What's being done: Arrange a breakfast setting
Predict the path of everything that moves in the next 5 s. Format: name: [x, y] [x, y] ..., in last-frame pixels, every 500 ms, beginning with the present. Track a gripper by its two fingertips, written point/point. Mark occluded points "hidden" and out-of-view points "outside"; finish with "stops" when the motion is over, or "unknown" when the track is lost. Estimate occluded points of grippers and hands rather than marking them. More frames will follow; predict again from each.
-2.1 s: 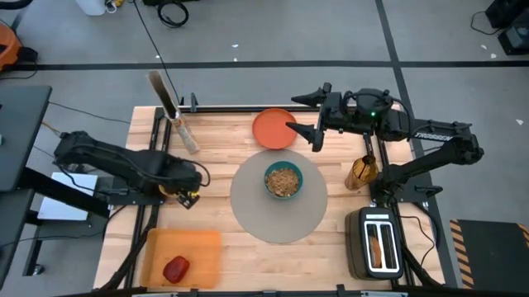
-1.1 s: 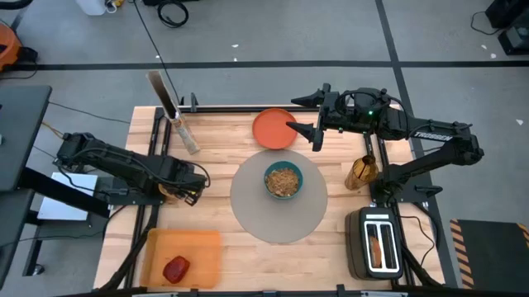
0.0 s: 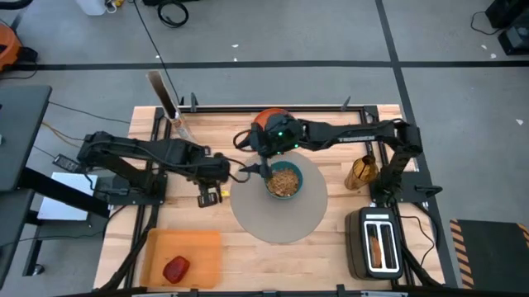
small orange cup: hidden [240, 173] [246, 172] [247, 158] [248, 145] [273, 125] [292, 127] [299, 130] [297, 140] [297, 149] [297, 151]
robot's left gripper: [216, 181]/[216, 182] [230, 181]/[230, 181] [235, 177]/[235, 178] [235, 174]/[235, 175] [239, 150]/[239, 164] [241, 124]/[247, 137] [250, 117]/[258, 127] [257, 115]/[265, 126] [267, 113]/[274, 124] stops
robot's right gripper: [239, 171]/[236, 149] [237, 183]/[230, 163] [238, 185]/[232, 164] [234, 178]/[230, 160] [239, 162]/[238, 145] [269, 135]/[269, 119] [291, 138]/[286, 124] [294, 141]/[290, 126] [292, 152]/[286, 138] [294, 161]/[286, 148] [293, 164]/[286, 150]

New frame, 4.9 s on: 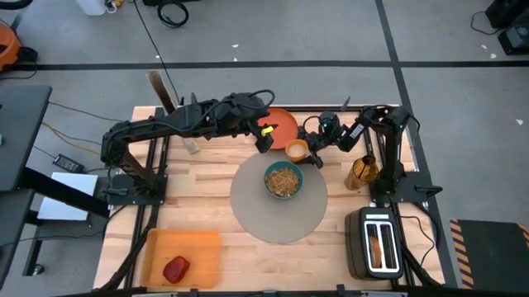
robot's left gripper: [270, 114]/[277, 125] [269, 114]/[276, 125] [268, 115]/[275, 126] [268, 115]/[275, 126] [269, 116]/[276, 127] [257, 110]/[264, 121] [258, 123]/[263, 137] [253, 140]/[257, 154] [254, 139]/[258, 153] [258, 137]/[261, 151] [258, 136]/[262, 151]
robot's right gripper: [293, 163]/[286, 149] [291, 163]/[285, 149] [292, 162]/[286, 146] [299, 162]/[295, 146] [305, 157]/[304, 141] [317, 151]/[320, 134] [346, 153]/[352, 138] [363, 156]/[367, 147] [370, 163]/[373, 155] [371, 160]/[371, 158] [370, 161]/[371, 160]

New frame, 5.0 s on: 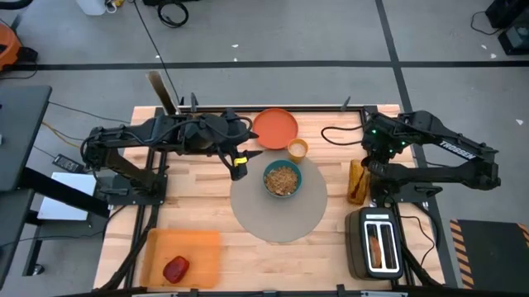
tall amber glass: [358, 182] [338, 220] [318, 257] [307, 280] stops
metal spoon: [361, 177] [357, 177] [352, 178] [348, 181] [343, 191] [334, 200] [325, 200] [316, 199] [312, 199] stops
robot's left gripper: [258, 136]/[262, 151] [259, 134]/[263, 148] [259, 134]/[263, 149] [258, 147]/[261, 162] [252, 162]/[253, 178] [248, 165]/[248, 181] [249, 164]/[250, 180] [254, 146]/[257, 161] [254, 137]/[258, 152] [254, 137]/[257, 152] [254, 149]/[256, 165]
robot's right gripper: [370, 161]/[371, 160] [368, 162]/[368, 162] [365, 162]/[365, 162] [362, 162]/[362, 162] [353, 171]/[353, 171] [338, 181]/[338, 181] [321, 181]/[321, 181] [315, 179]/[315, 178] [316, 173]/[316, 169] [321, 188]/[321, 182] [317, 234]/[316, 225]

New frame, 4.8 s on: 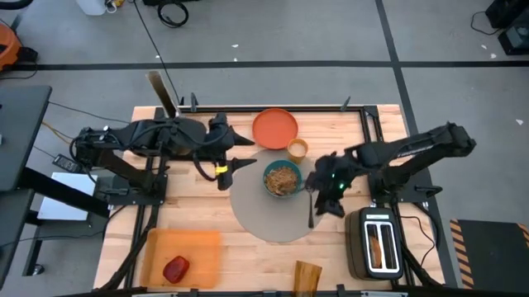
tall amber glass: [308, 280] [308, 280] [308, 280] [308, 280] [308, 280] [310, 280] [320, 243] [332, 197] [350, 177] [355, 177] [357, 177]
robot's left gripper: [255, 143]/[257, 159] [246, 151]/[246, 168] [231, 159]/[230, 176] [226, 159]/[225, 175] [225, 158]/[225, 175] [226, 159]/[226, 175] [228, 157]/[227, 174] [234, 142]/[235, 160] [252, 132]/[254, 150] [255, 137]/[258, 154] [260, 145]/[261, 159]
robot's right gripper: [317, 216]/[316, 209] [313, 253]/[311, 241] [315, 269]/[314, 259] [311, 272]/[310, 263] [311, 278]/[310, 271] [312, 277]/[312, 277] [330, 269]/[329, 269] [343, 202]/[343, 202] [358, 181]/[359, 180] [363, 182]/[363, 179] [357, 185]/[358, 175]

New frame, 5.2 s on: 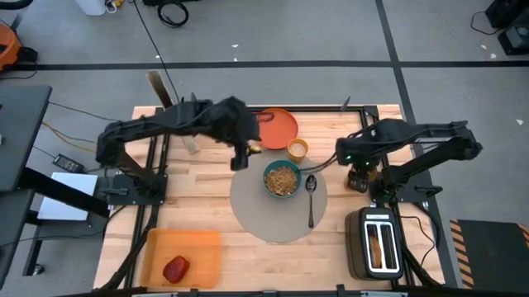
round orange plate: [274, 128] [274, 128] [274, 128] [274, 128] [273, 132] [266, 155] [258, 178] [251, 203] [252, 220] [257, 218] [258, 220]
robot's left gripper: [260, 141]/[261, 152] [267, 143]/[266, 150] [267, 139]/[265, 149] [265, 141]/[264, 147] [267, 149]/[267, 150] [255, 141]/[255, 142] [249, 174]/[249, 175] [244, 232]/[244, 233] [245, 244]/[244, 245] [248, 241]/[247, 244] [246, 237]/[244, 243]
robot's right gripper: [353, 181]/[356, 170] [351, 171]/[357, 161] [343, 171]/[349, 161] [341, 169]/[347, 160] [340, 170]/[347, 160] [341, 170]/[346, 160] [334, 177]/[339, 165] [334, 215]/[335, 201] [353, 244]/[355, 230] [379, 250]/[385, 239] [373, 256]/[384, 250]

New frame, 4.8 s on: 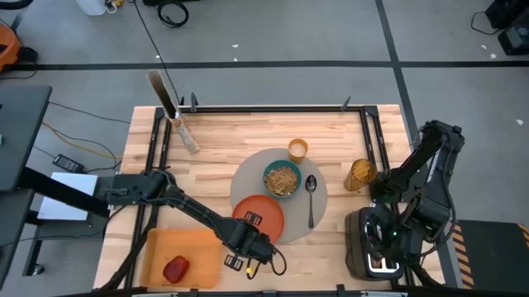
bagel half: hidden hidden hidden [381, 249] [369, 246] [316, 233] [260, 219] stops
robot's left gripper: [248, 239]/[246, 244] [250, 230]/[248, 236] [255, 202]/[254, 209] [254, 198]/[254, 205] [254, 196]/[253, 203] [246, 188]/[246, 195] [216, 195]/[217, 202] [201, 202]/[200, 209] [189, 200]/[187, 208] [190, 193]/[189, 202] [175, 208]/[176, 221]
robot's right gripper: [377, 250]/[387, 243] [375, 257]/[387, 253] [374, 254]/[381, 252] [380, 251]/[385, 250] [397, 246]/[402, 244] [323, 228]/[325, 225] [269, 220]/[271, 218] [262, 224]/[264, 223] [263, 225]/[265, 225] [264, 222]/[271, 221] [265, 212]/[273, 208]

